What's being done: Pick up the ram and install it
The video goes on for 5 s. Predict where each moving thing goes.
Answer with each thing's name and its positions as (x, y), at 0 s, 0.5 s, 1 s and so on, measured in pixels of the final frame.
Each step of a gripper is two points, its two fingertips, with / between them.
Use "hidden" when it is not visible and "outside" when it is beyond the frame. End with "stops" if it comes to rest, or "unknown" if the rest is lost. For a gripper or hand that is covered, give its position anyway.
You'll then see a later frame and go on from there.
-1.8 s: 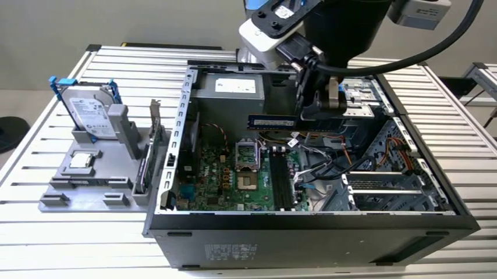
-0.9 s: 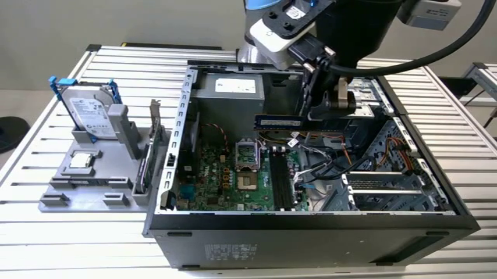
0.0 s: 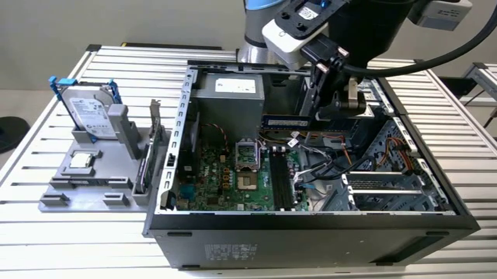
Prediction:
blue RAM stick: (310, 123) (310, 122) (310, 120) (309, 117) (308, 114) stops
gripper: (315, 126)/(315, 126) (315, 126)/(315, 126) (313, 120)/(313, 120) stops

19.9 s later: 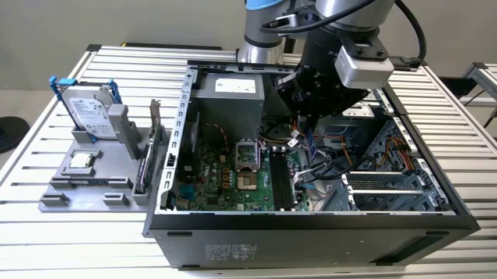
blue RAM stick: (308, 130) (307, 131) (306, 132) (305, 133) (305, 134) (304, 135) (304, 136) stops

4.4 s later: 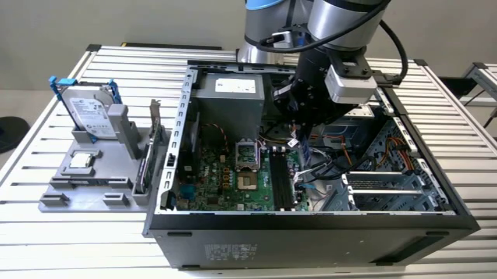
blue RAM stick: (303, 138) (302, 139) (302, 139) (301, 140) (301, 141) (301, 142) (301, 142) (301, 142) (300, 144) (299, 146) (297, 150)
gripper: (301, 137)/(301, 137) (301, 137)/(301, 137) (300, 138)/(300, 138) (300, 139)/(300, 139) (299, 140)/(299, 140) (299, 141)/(299, 141) (299, 141)/(299, 141) (299, 141)/(299, 141) (297, 142)/(297, 142) (296, 145)/(296, 145) (295, 149)/(295, 149)

